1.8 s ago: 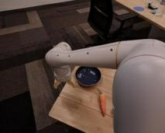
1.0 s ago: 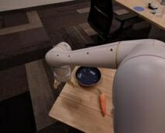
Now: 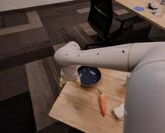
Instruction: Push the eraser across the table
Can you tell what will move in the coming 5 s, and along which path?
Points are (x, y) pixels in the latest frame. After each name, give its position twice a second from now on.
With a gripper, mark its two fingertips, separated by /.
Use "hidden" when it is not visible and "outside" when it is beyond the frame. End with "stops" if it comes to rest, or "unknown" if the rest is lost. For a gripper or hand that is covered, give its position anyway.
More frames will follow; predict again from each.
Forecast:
robot's right gripper: (65, 85)/(81, 84) (84, 86)/(100, 88) (86, 86)/(102, 88) (87, 86)/(103, 89) (97, 89)/(113, 93) (114, 96)/(131, 99) (125, 96)/(143, 100) (128, 95)/(147, 99) (137, 96)/(155, 101) (142, 97)/(160, 102) (143, 96)/(161, 101)

